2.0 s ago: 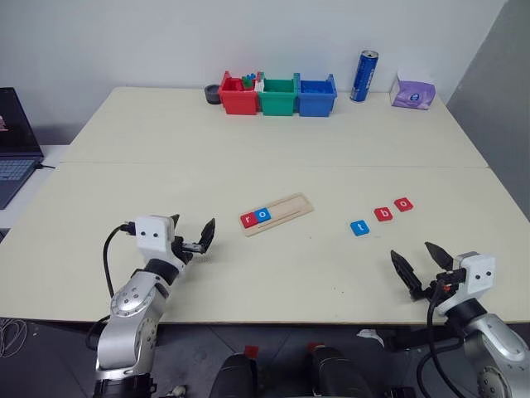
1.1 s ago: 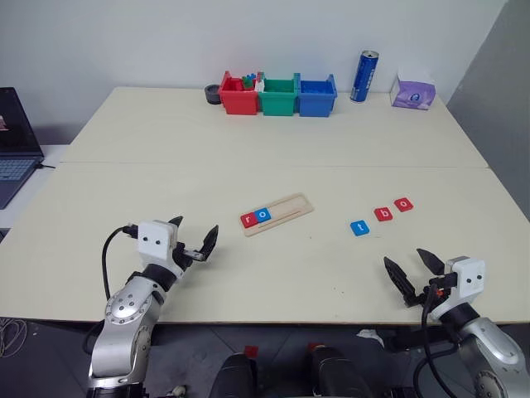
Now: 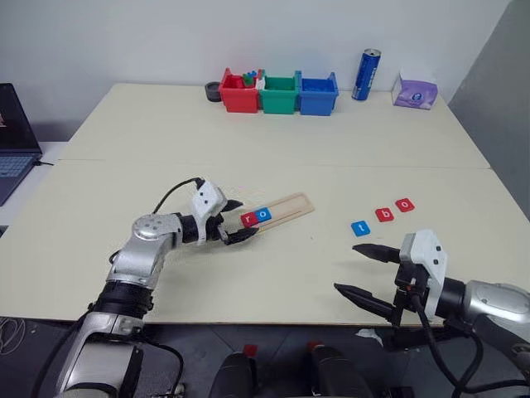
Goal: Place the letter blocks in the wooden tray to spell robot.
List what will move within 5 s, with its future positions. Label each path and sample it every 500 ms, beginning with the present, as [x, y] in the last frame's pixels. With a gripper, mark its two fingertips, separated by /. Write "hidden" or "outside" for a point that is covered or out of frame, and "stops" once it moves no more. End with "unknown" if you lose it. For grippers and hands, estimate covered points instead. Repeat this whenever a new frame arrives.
wooden tray: [277, 214] [277, 214] [277, 214] [282, 221] [299, 253] [312, 259] [316, 262] stops
red letter r block: [248, 220] [248, 220] [249, 219] [252, 223] [268, 247] [280, 252] [283, 256] stops
blue letter o block: [263, 215] [263, 215] [263, 214] [267, 220] [284, 248] [296, 253] [299, 257] stops
left gripper: [243, 204]/[259, 228] [248, 207]/[260, 234] [250, 208]/[262, 232] [255, 213]/[263, 237] [275, 236]/[273, 266] [287, 241]/[285, 271] [288, 244]/[288, 275] [279, 236]/[281, 270] [269, 223]/[275, 258] [261, 227]/[267, 263] [258, 233]/[263, 270]
right gripper: [334, 284]/[352, 247] [331, 288]/[349, 249] [325, 287]/[343, 247] [330, 288]/[348, 248] [365, 304]/[381, 265] [369, 308]/[387, 268] [370, 303]/[388, 264] [373, 283]/[393, 249] [371, 218]/[400, 207] [375, 216]/[396, 206] [381, 223]/[396, 215]

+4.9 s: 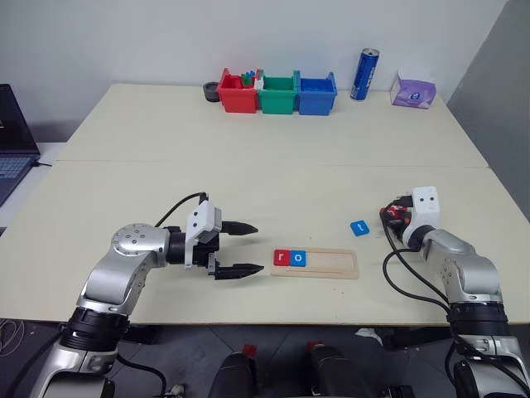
red letter b block: [388, 213] [392, 250] [386, 264] [386, 265] [386, 265] [384, 264] [354, 257] [332, 256] [324, 259] [319, 259] [318, 259]
left gripper: [258, 231]/[264, 267] [254, 243]/[257, 284] [263, 245]/[263, 287] [263, 245]/[263, 286] [264, 245]/[266, 286] [262, 249]/[263, 289] [250, 245]/[253, 284] [244, 243]/[248, 281] [251, 244]/[255, 283] stops
right gripper: [381, 216]/[395, 207] [383, 252]/[400, 245] [372, 260]/[395, 254] [373, 245]/[403, 228] [384, 279]/[395, 248] [378, 272]/[383, 256] [349, 266]/[353, 249] [329, 264]/[332, 247] [320, 267]/[323, 249] [316, 269]/[318, 249] [316, 269]/[319, 246]

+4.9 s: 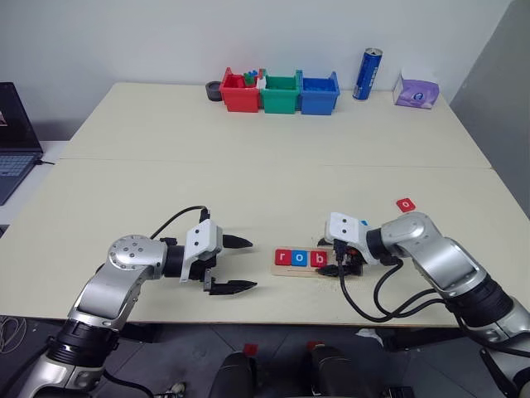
red letter o block: [404, 204] [404, 204] [404, 204] [404, 204] [404, 204] [404, 204] [404, 204] [403, 203] [411, 213] [407, 235] [392, 259]
left gripper: [253, 245]/[258, 284] [252, 246]/[256, 284] [250, 247]/[255, 285] [250, 248]/[255, 287] [251, 249]/[255, 287] [253, 248]/[259, 286] [259, 240]/[265, 278] [260, 233]/[266, 271] [253, 239]/[259, 276] [251, 243]/[256, 281] [256, 243]/[261, 282]
right gripper: [315, 270]/[317, 245] [323, 265]/[324, 250] [331, 260]/[331, 254] [328, 259]/[328, 256] [321, 258]/[322, 255] [338, 238]/[349, 228] [383, 203]/[413, 190] [387, 203]/[412, 194] [394, 212]/[418, 206] [390, 232]/[414, 227] [376, 249]/[402, 242]

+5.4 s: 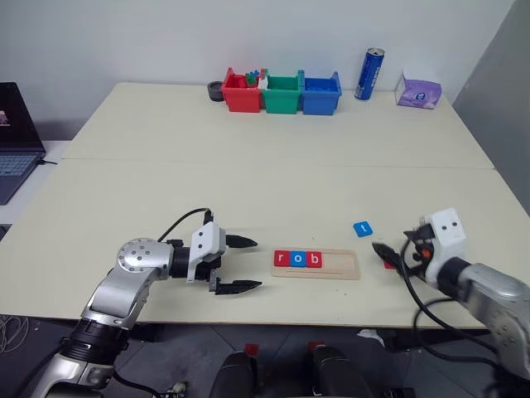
red letter o block: [392, 260] [391, 259] [389, 259] [368, 258] [347, 257] [331, 258] [330, 258] [330, 259] [330, 259] [326, 258] [322, 257]
right gripper: [372, 243]/[403, 232] [381, 270]/[396, 245] [383, 269]/[388, 249] [364, 268]/[368, 249] [346, 267]/[348, 249] [332, 267]/[333, 248] [332, 273]/[331, 244] [335, 268]/[335, 244] [343, 253]/[343, 250] [336, 257]/[337, 253] [336, 250]/[340, 242]

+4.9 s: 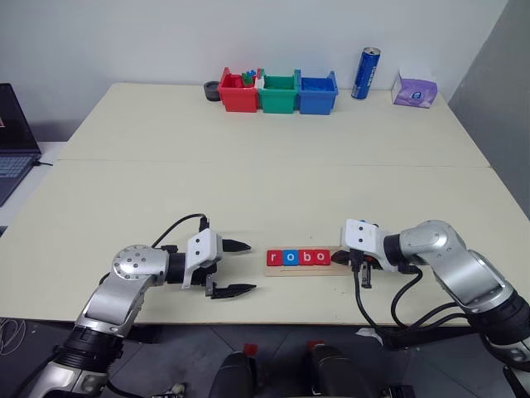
blue letter t block: [359, 228] [360, 228] [362, 228] [370, 234] [379, 265] [378, 266] [378, 266] [370, 264] [357, 261] [344, 259] [342, 257]
right gripper: [330, 259]/[331, 255] [348, 232]/[360, 216] [350, 230]/[369, 218] [362, 239]/[378, 228] [367, 266]/[391, 259] [372, 266]/[400, 251] [376, 273]/[392, 246] [366, 274]/[373, 246] [353, 271]/[357, 248] [342, 269]/[343, 250] [339, 267]/[340, 249]

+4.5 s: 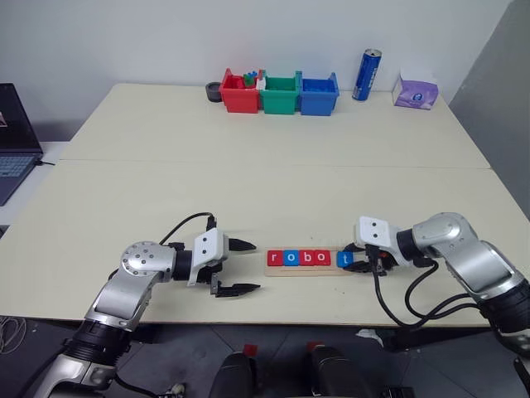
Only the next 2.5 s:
left gripper: [257, 248]/[261, 286] [256, 247]/[261, 286] [256, 247]/[261, 285] [253, 244]/[259, 282] [250, 240]/[256, 278] [246, 236]/[253, 274]
right gripper: [342, 269]/[343, 250] [339, 267]/[340, 249] [336, 265]/[337, 247] [341, 268]/[343, 243] [346, 272]/[350, 238] [352, 275]/[357, 233]

